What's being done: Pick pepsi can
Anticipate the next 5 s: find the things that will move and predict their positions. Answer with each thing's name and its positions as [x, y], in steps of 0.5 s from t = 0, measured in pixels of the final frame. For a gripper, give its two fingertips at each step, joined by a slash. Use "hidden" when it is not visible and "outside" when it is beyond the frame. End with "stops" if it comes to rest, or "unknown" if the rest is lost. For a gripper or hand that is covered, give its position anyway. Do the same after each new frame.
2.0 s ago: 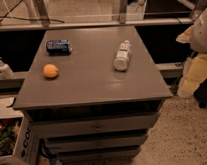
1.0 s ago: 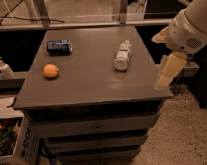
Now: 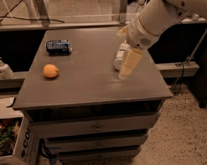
robot gripper: [122, 78]/[117, 34] [114, 70]/[111, 26] [100, 62]/[97, 18] [91, 60]/[87, 19] [82, 59]/[78, 20] [77, 57]/[73, 22] [69, 56]/[66, 24] [64, 57]/[62, 25] [59, 58]/[58, 26] [55, 58]/[54, 27] [52, 58]/[52, 28]

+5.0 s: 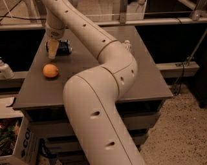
blue pepsi can: [59, 47] [59, 47] [60, 47] [58, 41] [56, 35] [57, 32] [59, 32] [59, 35] [59, 37] [58, 40] [55, 43]
robot gripper: [52, 58]/[52, 28] [51, 54]/[53, 40] [51, 53]/[53, 41] [49, 47]/[51, 33] [48, 40]/[49, 26] [47, 35]/[48, 22] [49, 33]/[51, 20] [49, 35]/[51, 22] [49, 36]/[52, 24] [48, 39]/[49, 28] [45, 41]/[43, 34]

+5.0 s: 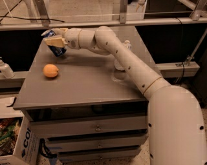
blue pepsi can: [55, 43] [46, 41] [44, 45] [47, 44] [50, 42] [52, 41] [56, 42] [61, 44] [64, 46] [66, 48] [66, 49]
robot gripper: [45, 41]/[43, 34] [36, 39]/[36, 31] [34, 44]/[36, 33] [36, 45]/[39, 34] [39, 44]/[42, 32] [42, 44]/[44, 32] [46, 45]/[49, 33] [52, 48]/[54, 34] [56, 50]/[57, 37] [57, 53]/[59, 38] [57, 55]/[59, 38]

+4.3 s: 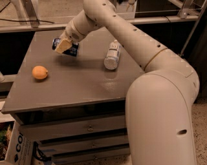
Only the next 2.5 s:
robot gripper: [57, 52]/[59, 39] [57, 54]/[59, 38] [57, 57]/[60, 37] [58, 58]/[61, 35] [61, 54]/[63, 31] [62, 51]/[65, 28]

